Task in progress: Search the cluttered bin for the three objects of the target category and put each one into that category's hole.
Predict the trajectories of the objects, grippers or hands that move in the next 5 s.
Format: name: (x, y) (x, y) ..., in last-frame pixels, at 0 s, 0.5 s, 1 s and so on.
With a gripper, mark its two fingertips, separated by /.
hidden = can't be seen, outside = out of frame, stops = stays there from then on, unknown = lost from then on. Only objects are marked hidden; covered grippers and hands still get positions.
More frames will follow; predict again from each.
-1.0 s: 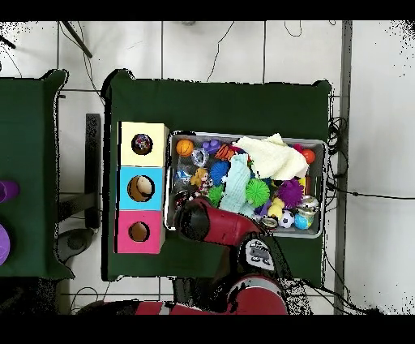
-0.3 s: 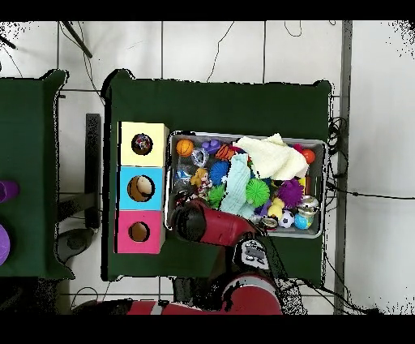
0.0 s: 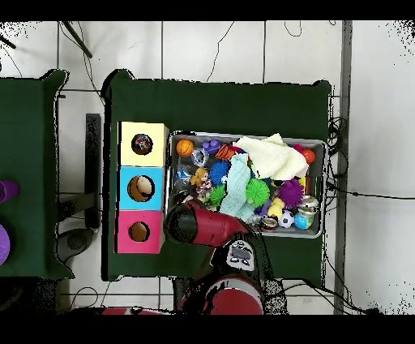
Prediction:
multicoloured knotted rope toy: (202, 193) (204, 191) (209, 175) (222, 145) (222, 116) (204, 91) (169, 88) (128, 110) (120, 126) (119, 131) (125, 135)
gripper: (202, 203)/(202, 203) (205, 201)/(205, 201) (216, 182)/(216, 182) (222, 158)/(222, 158) (219, 135)/(219, 135) (199, 110)/(199, 110) (156, 102)/(156, 102) (112, 127)/(112, 127) (104, 143)/(104, 143) (103, 150)/(103, 150) (113, 151)/(113, 151)

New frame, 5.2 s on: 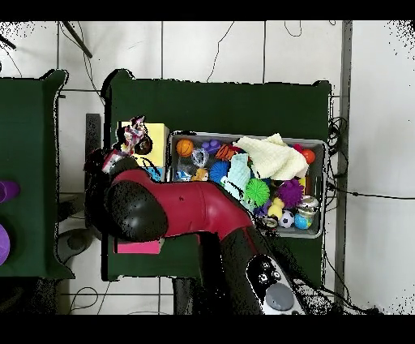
multicoloured knotted rope toy: (133, 136) (148, 136) (146, 146) (142, 150) (144, 148) (148, 143) (150, 126) (149, 127) (143, 133) (141, 137) (141, 142)
gripper: (124, 153)/(124, 153) (141, 154)/(141, 154) (138, 166)/(138, 166) (134, 170)/(134, 170) (137, 170)/(137, 170) (140, 153)/(140, 153) (143, 138)/(143, 138) (150, 143)/(150, 143) (148, 146)/(148, 146) (146, 147)/(146, 147) (140, 154)/(140, 154)

